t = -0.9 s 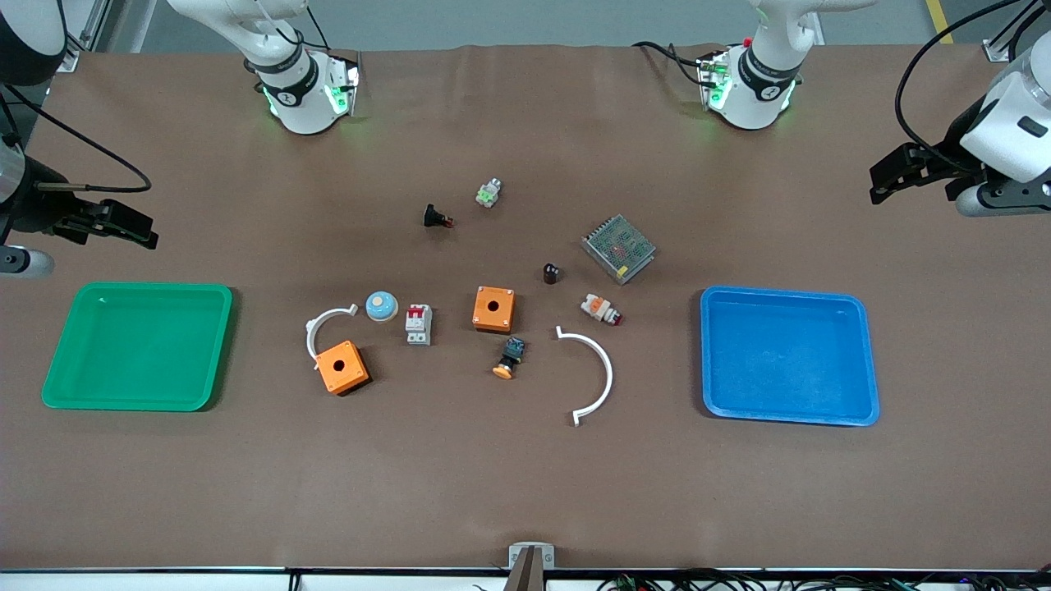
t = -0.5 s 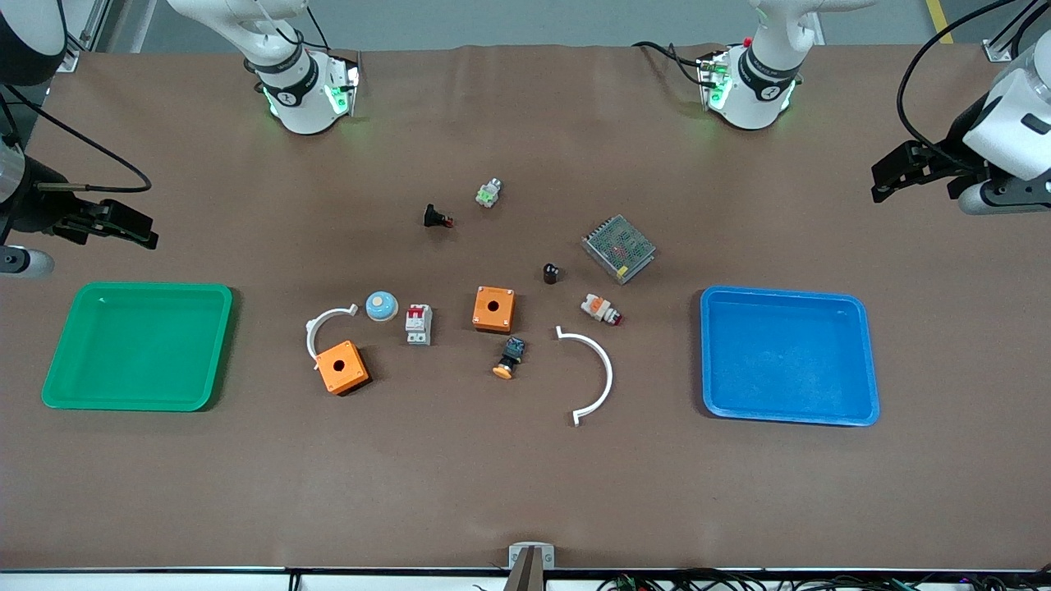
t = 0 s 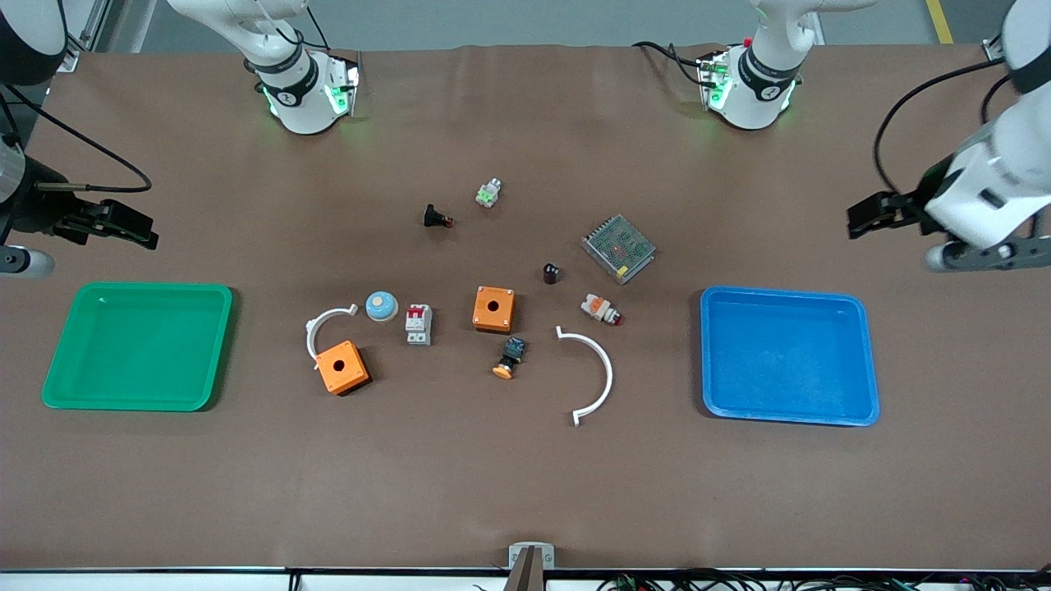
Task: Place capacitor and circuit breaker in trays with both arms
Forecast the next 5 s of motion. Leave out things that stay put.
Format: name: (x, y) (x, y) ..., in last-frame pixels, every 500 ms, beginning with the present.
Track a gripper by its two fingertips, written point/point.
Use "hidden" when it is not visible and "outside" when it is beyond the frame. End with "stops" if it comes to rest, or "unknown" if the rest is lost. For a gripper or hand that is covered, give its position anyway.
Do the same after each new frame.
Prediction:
small black capacitor: (550, 273) (550, 273) hidden hidden hidden hidden (558, 295) (644, 313) (758, 333) (814, 347) (824, 359)
white and red circuit breaker: (419, 323) (419, 323) (419, 323) (419, 323) (419, 323) (419, 323) (419, 323) (419, 323) (419, 323) (382, 314) (310, 296)
robot's left gripper: (855, 232)/(920, 229) (707, 275)/(762, 258) (578, 299)/(616, 269) (550, 293)/(578, 265) (542, 284)/(564, 259) (542, 277)/(558, 259) (550, 286)/(560, 275) (644, 313)/(656, 301) (746, 339)/(760, 328) (835, 346)/(848, 336) (818, 361)/(829, 352)
robot's right gripper: (89, 238)/(153, 243) (87, 241)/(151, 245) (84, 246)/(148, 250) (105, 265)/(168, 268) (191, 279)/(254, 275) (317, 291)/(373, 291) (363, 324)/(412, 323) (394, 327)/(438, 323) (396, 324)/(434, 320) (406, 324)/(425, 322) (318, 293)/(340, 295)

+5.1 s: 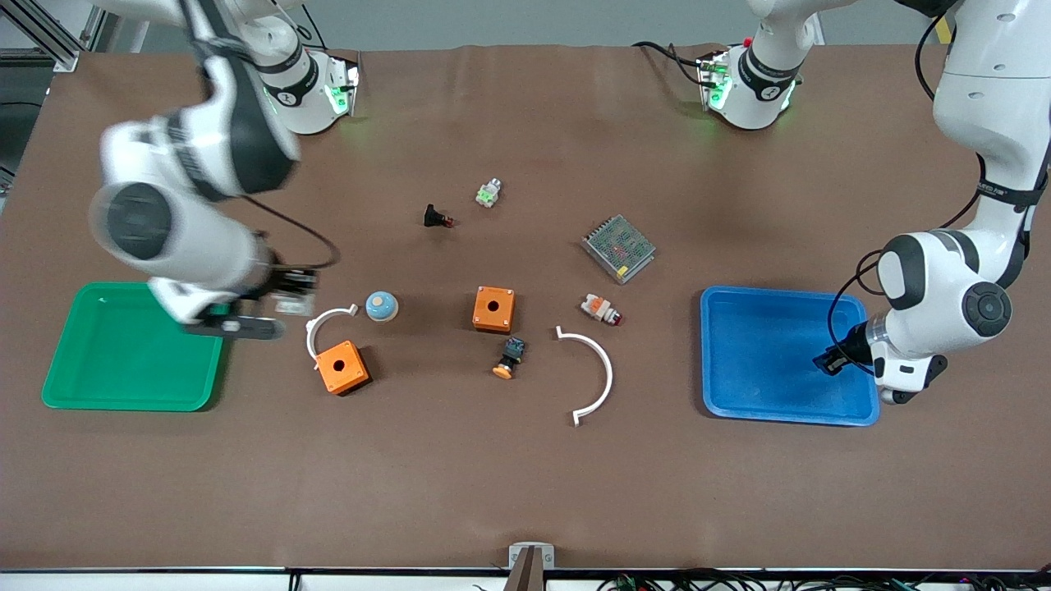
white and red circuit breaker: (294, 292) (92, 282) (87, 329) (111, 352) (121, 350) stops
robot's left gripper: (818, 363)/(829, 354) (818, 366)/(834, 352) (859, 368)/(896, 342) (929, 301)/(986, 284) (930, 224)/(998, 211) (921, 207)/(991, 195) (916, 209)/(985, 197) (897, 209)/(963, 200) (874, 200)/(941, 195) (886, 202)/(955, 195) (889, 202)/(960, 195)
robot's right gripper: (272, 286)/(296, 287) (72, 280)/(96, 281) (68, 329)/(89, 330) (94, 351)/(114, 352) (103, 349)/(122, 350) (80, 333)/(121, 334) (75, 244)/(135, 253) (82, 198)/(145, 207) (27, 195)/(95, 206) (4, 199)/(74, 211) (18, 208)/(86, 219)

